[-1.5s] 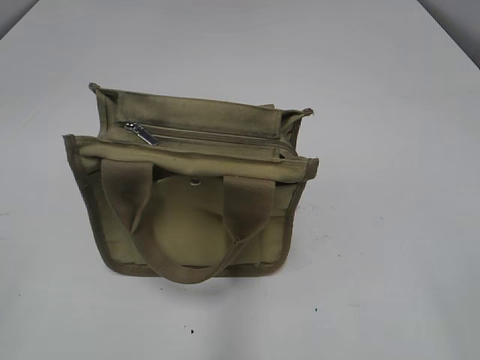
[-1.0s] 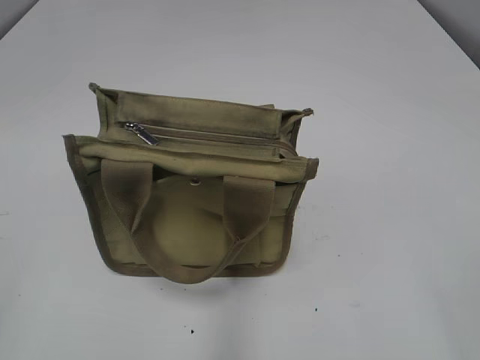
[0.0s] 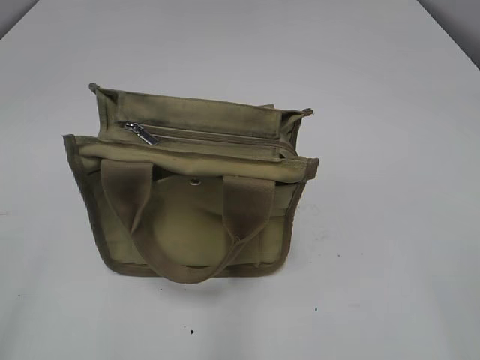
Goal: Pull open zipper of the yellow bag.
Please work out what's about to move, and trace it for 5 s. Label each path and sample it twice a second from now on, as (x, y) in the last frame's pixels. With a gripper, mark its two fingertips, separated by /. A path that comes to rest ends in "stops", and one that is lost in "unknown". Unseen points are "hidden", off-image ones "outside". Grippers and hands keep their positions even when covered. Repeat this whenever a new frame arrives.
robot's left gripper: outside outside (34, 130)/(60, 120) (126, 104)/(150, 94) (152, 131)/(172, 120) (164, 112)/(164, 111) (155, 109)/(167, 102) (154, 105)/(167, 97) (160, 105)/(161, 104) (165, 100)/(165, 100) (164, 101)/(164, 100)
robot's right gripper: outside outside (403, 192)/(440, 164) (258, 130)/(288, 101) (181, 103)/(209, 74) (143, 136)/(166, 100) (141, 144)/(164, 109) (142, 146)/(165, 111) (133, 138)/(159, 105) (130, 122)/(150, 99) (141, 131)/(148, 123)

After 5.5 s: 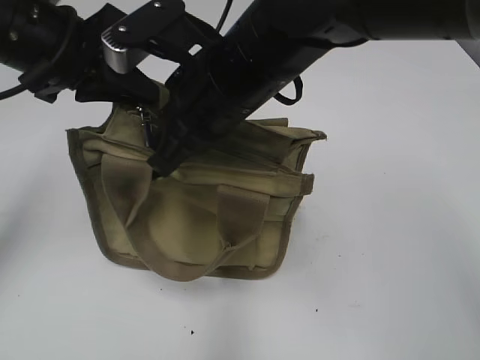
robot's left gripper: (165, 103)/(165, 103) (156, 106)/(167, 101) (125, 104)/(144, 92) (134, 104)/(149, 95) (145, 100)/(146, 100) (150, 98)/(151, 97) (154, 100)/(154, 100) (154, 105)/(155, 105) (163, 106)/(163, 106) (144, 89)/(145, 89) (145, 97)/(146, 97)
robot's right gripper: (157, 156)/(157, 156) (153, 149)/(164, 135) (153, 152)/(165, 135) (142, 144)/(155, 127) (128, 125)/(147, 103) (132, 124)/(150, 101) (144, 135)/(162, 116) (153, 138)/(159, 132) (181, 136)/(185, 131) (284, 169)/(284, 169) (221, 105)/(221, 105)

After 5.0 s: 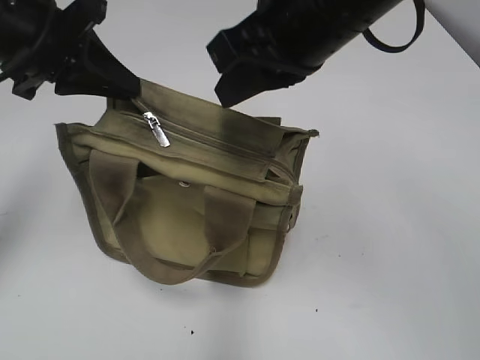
robot's left gripper: (145, 98)/(146, 97) (149, 100)/(149, 100) (149, 103)/(149, 102) (149, 103)/(150, 102) (144, 104)/(145, 103) (144, 107)/(144, 107) (143, 104)/(143, 103) (140, 103)/(141, 102) (140, 103)/(140, 103) (121, 115)/(137, 104) outside/(13, 111)
robot's right gripper: (218, 101)/(218, 101) (185, 125)/(191, 119) (202, 106)/(218, 93) (144, 143)/(172, 120) (147, 149)/(177, 125) (172, 142)/(172, 142) (219, 144)/(219, 144) (313, 167)/(313, 167) (327, 177)/(327, 177) (319, 176)/(355, 151) (424, 246)/(469, 206)

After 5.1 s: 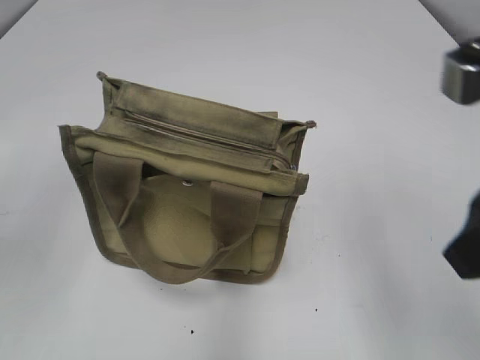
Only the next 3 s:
robot's right gripper: (458, 279)/outside outside stops

